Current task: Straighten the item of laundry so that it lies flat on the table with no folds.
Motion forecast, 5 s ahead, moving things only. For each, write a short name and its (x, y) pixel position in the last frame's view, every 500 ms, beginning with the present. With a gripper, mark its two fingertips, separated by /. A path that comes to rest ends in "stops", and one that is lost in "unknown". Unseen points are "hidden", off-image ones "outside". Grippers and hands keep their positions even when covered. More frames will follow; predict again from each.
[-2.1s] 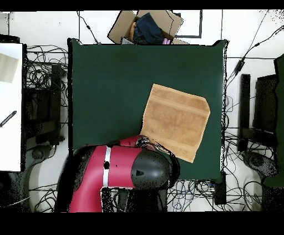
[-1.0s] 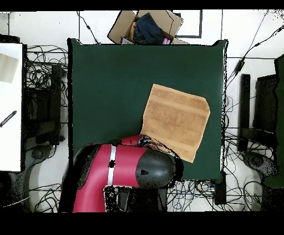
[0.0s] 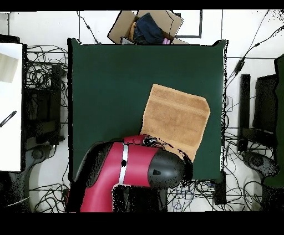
gripper: (124, 187)/(131, 184) (123, 186)/(130, 183) (123, 185)/(130, 182) (123, 182)/(130, 179) (122, 169)/(129, 166) (122, 158)/(129, 155) (121, 153)/(129, 150) (121, 153)/(129, 150) (122, 152)/(129, 149) (121, 146)/(128, 143) (121, 141)/(128, 138)

